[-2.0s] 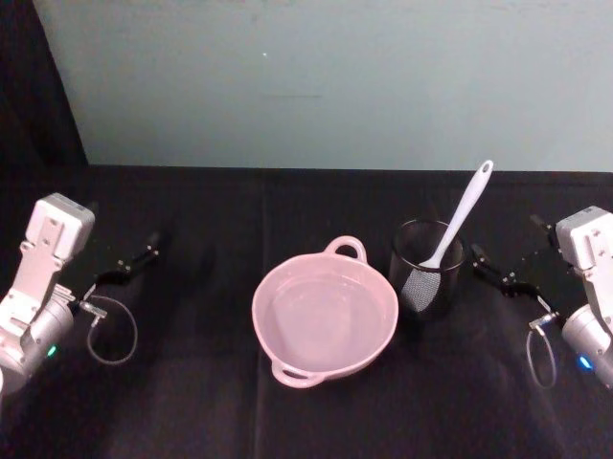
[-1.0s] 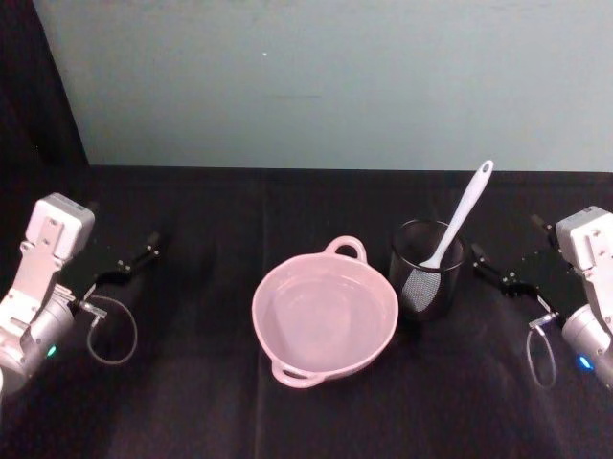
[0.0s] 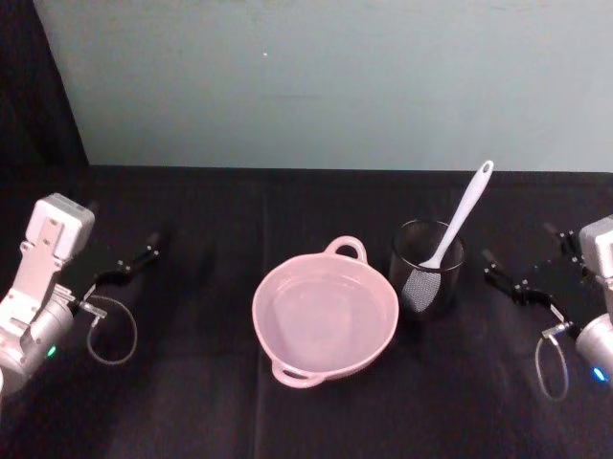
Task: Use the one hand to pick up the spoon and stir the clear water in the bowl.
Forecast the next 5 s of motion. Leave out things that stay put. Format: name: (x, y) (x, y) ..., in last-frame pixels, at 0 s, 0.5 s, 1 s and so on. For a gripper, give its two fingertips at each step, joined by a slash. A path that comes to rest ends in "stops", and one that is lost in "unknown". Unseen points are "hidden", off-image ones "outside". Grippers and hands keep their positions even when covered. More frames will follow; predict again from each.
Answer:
white spatula spoon: (445, 244) (445, 244) (445, 244) (445, 244) (445, 244) (444, 243) (447, 233) (448, 216) (446, 187) (442, 173) (440, 169)
robot's right gripper: (489, 259)/(545, 232) (481, 255)/(537, 234) (460, 222)/(508, 211) (461, 194)/(489, 203) (454, 192)/(476, 202) (451, 189)/(466, 193) (457, 195)/(462, 193) (456, 164)/(462, 161) (452, 137)/(459, 133) (444, 129)/(450, 124) (441, 126)/(448, 122)

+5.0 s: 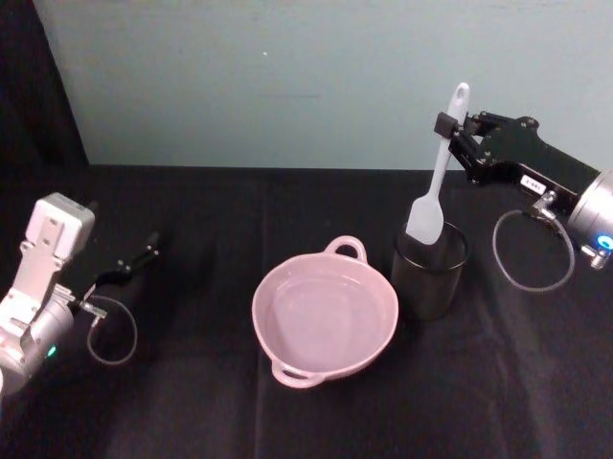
white spatula spoon: (440, 169) (440, 170) (412, 191) (347, 239) (319, 277) (291, 268) (330, 240) (341, 256) (313, 277) (321, 255) (319, 255)
robot's right gripper: (441, 126)/(448, 122) (442, 127)/(448, 122) (410, 144)/(417, 138) (339, 204)/(345, 197) (312, 243)/(317, 236) (282, 232)/(288, 226) (333, 198)/(339, 193) (335, 226)/(341, 221) (296, 247)/(302, 240) (291, 224)/(297, 218) (349, 200)/(355, 195)

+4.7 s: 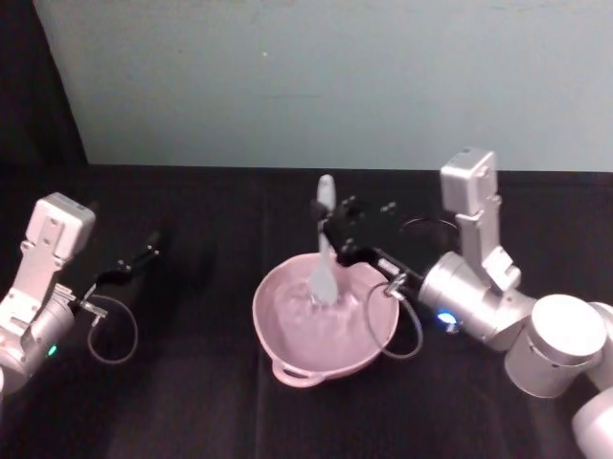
white spatula spoon: (325, 246) (316, 260) (306, 275) (314, 272) (333, 256) (343, 249) (312, 277) (288, 274) (306, 271) (324, 267) (335, 261)
robot's right gripper: (316, 209)/(323, 204) (350, 208)/(357, 203) (306, 245)/(312, 239) (279, 236)/(285, 230) (317, 210)/(323, 205) (342, 209)/(348, 204) (299, 245)/(306, 239) (274, 237)/(280, 231) (323, 203)/(330, 198) (343, 205)/(350, 200) (303, 241)/(310, 235)

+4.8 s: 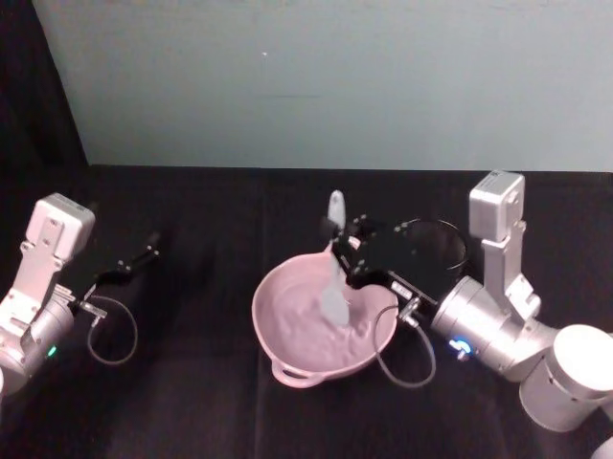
white spatula spoon: (334, 265) (335, 255) (336, 246) (334, 242) (326, 259) (293, 273) (287, 261) (316, 244) (319, 257) (297, 271) (293, 265)
robot's right gripper: (324, 228)/(330, 222) (278, 243)/(284, 237) (279, 219)/(285, 213) (331, 196)/(338, 191) (318, 218)/(324, 213) (275, 237)/(281, 231) (262, 223)/(268, 217) (309, 197)/(315, 192) (320, 207)/(326, 202) (271, 241)/(277, 235) (262, 223)/(268, 218)

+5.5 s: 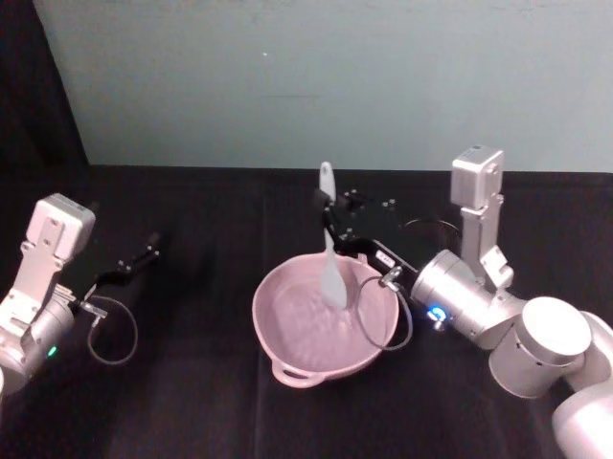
white spatula spoon: (329, 243) (334, 252) (292, 280) (288, 260) (318, 210) (374, 181) (420, 162) (429, 186) (424, 216) (425, 226) (427, 229)
robot's right gripper: (319, 197)/(326, 193) (320, 210)/(327, 205) (274, 239)/(280, 233) (269, 215)/(275, 209) (305, 158)/(312, 152) (372, 116)/(379, 111) (415, 114)/(423, 109) (425, 138)/(432, 134) (417, 172)/(424, 169) (421, 177)/(427, 174) (434, 180)/(440, 179)

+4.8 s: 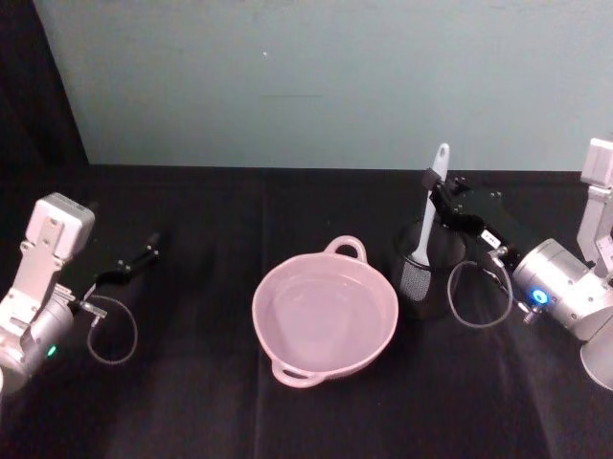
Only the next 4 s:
robot's right gripper: (427, 179)/(433, 177) (436, 179)/(442, 179) (430, 192)/(452, 191) (438, 212)/(477, 204) (488, 215)/(542, 196) (496, 249)/(549, 228) (484, 251)/(536, 228) stops

